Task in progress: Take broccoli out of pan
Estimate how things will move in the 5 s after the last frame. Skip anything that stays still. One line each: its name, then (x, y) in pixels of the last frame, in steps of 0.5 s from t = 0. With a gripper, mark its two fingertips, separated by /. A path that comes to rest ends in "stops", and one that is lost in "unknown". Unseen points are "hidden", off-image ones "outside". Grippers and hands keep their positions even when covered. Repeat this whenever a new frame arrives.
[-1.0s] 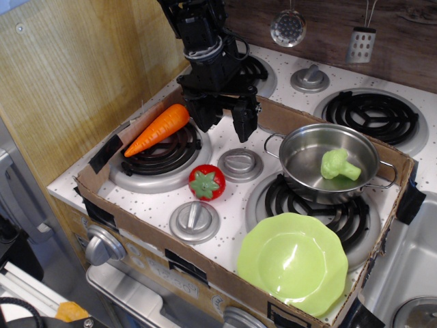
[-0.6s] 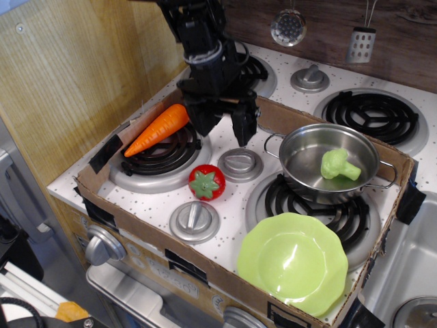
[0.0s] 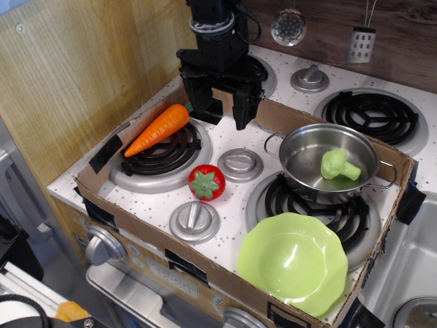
green toy broccoli: (339, 165) (339, 165) (339, 165) (339, 165) (339, 165) (332, 164) (323, 152) (281, 143) (215, 145) (176, 170) (150, 203)
black robot gripper: (201, 115)/(240, 129) (228, 121)/(276, 134) (259, 126)/(307, 145) (282, 140)/(330, 159) (295, 159)/(343, 177) (297, 171)/(337, 186) (299, 164)/(330, 174) (258, 156)/(291, 165) (194, 161)/(226, 166) (154, 185)/(187, 191) (130, 217)/(163, 223)

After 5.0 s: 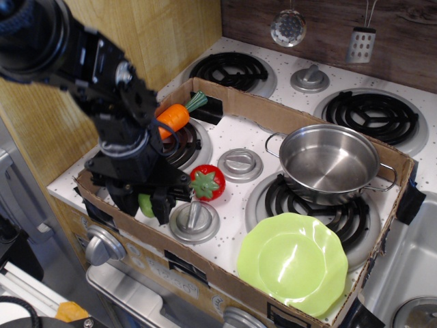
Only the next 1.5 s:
black robot gripper: (130, 217)/(163, 223) (119, 204)/(164, 214) (118, 157)/(169, 168) (120, 142)/(169, 159)

